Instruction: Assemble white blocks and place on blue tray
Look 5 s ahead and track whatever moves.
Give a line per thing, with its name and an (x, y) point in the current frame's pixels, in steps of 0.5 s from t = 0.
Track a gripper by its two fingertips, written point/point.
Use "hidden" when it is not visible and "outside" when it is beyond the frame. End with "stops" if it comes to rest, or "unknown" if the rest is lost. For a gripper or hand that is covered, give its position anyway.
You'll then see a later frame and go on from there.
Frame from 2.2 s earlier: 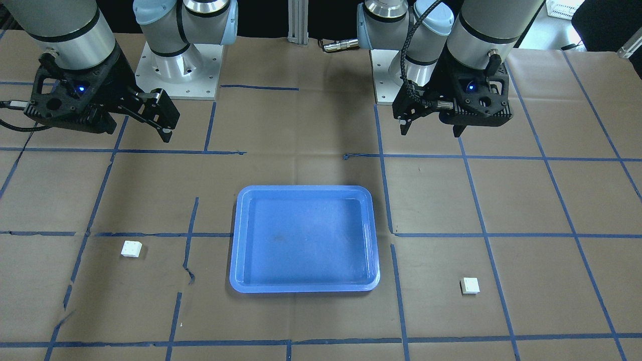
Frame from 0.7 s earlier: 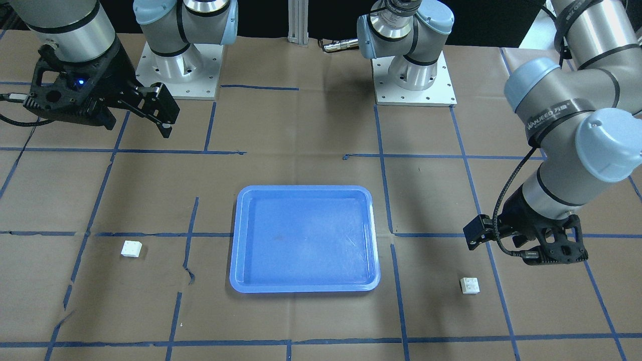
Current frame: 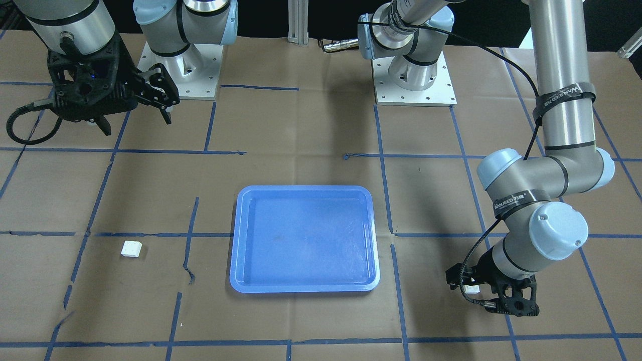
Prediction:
white block: (469, 286) (471, 286) (463, 284) (437, 275) (390, 265) (351, 255) (327, 246) (323, 242) (320, 237) (317, 233) (315, 231)
robot's left gripper: (491, 288)/(453, 285) (484, 289)/(455, 286) (478, 287)/(464, 286) (449, 277)/(434, 273) (387, 267)/(376, 255) (348, 259)/(345, 245) (317, 245)/(317, 232) (313, 237)/(314, 224) (315, 236)/(315, 223) (315, 237)/(316, 222) (320, 249)/(320, 214)
robot's right gripper: (169, 124)/(113, 134) (161, 123)/(115, 151) (120, 141)/(89, 184) (65, 174)/(37, 222) (75, 190)/(54, 236) (104, 199)/(87, 240) (124, 215)/(108, 252) (127, 227)/(111, 262) (129, 226)/(114, 262) (134, 226)/(120, 261) (135, 229)/(123, 260)

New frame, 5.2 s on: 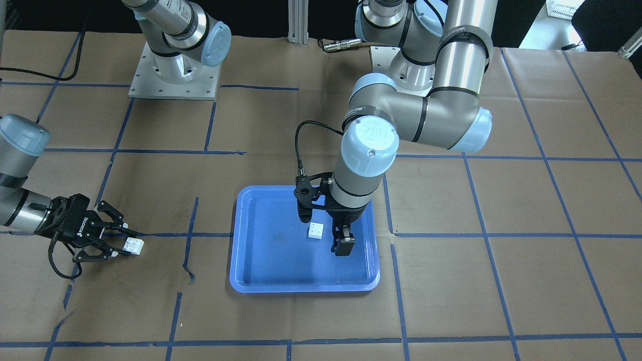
white block: (133, 247) (131, 243) (129, 240) (175, 224) (210, 221) (239, 226) (267, 231) (279, 230) (289, 229) (297, 228) (299, 228)
robot's left gripper: (334, 247)/(330, 211) (392, 200)/(372, 163) (427, 157)/(390, 130) (443, 115)/(397, 105) (438, 112)/(392, 106) (444, 111)/(397, 106) (449, 105)/(402, 100) (450, 109)/(403, 105) (449, 110)/(402, 105) (450, 121)/(403, 116) (451, 124)/(403, 120)
robot's right gripper: (135, 235)/(127, 256) (133, 239)/(128, 253) (130, 235)/(124, 249) (171, 219)/(168, 233) (219, 212)/(218, 226) (243, 217)/(241, 231) (266, 226)/(263, 239) (286, 226)/(283, 239) (292, 224)/(290, 236) (297, 222)/(295, 235) (299, 221)/(297, 234)

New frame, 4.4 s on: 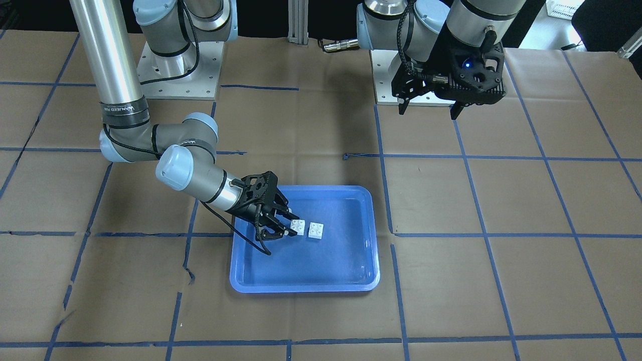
robot's left gripper: (449, 117)/(402, 112) (451, 125)/(404, 120) (454, 127)/(405, 123) (453, 131)/(406, 127) (450, 132)/(403, 127) (441, 131)/(395, 125) (437, 124)/(391, 119) (430, 96)/(382, 88) (446, 79)/(394, 74) (449, 116)/(395, 110) (457, 134)/(405, 130)

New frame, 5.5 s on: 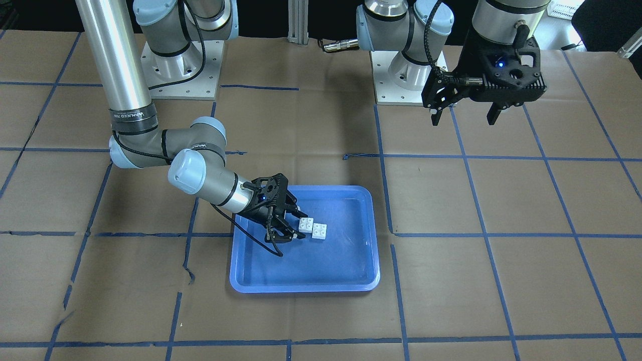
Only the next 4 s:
robot's left gripper: (486, 125)/(435, 125) (487, 125)/(437, 126) (468, 137)/(419, 136) (461, 130)/(413, 128) (463, 127)/(415, 125) stops
robot's right gripper: (305, 221)/(303, 237) (305, 221)/(302, 239) (305, 225)/(303, 242) (305, 222)/(301, 245) (292, 211)/(278, 246) (234, 184)/(205, 215) (166, 163)/(117, 175) (159, 129)/(105, 126) (167, 127)/(112, 125)

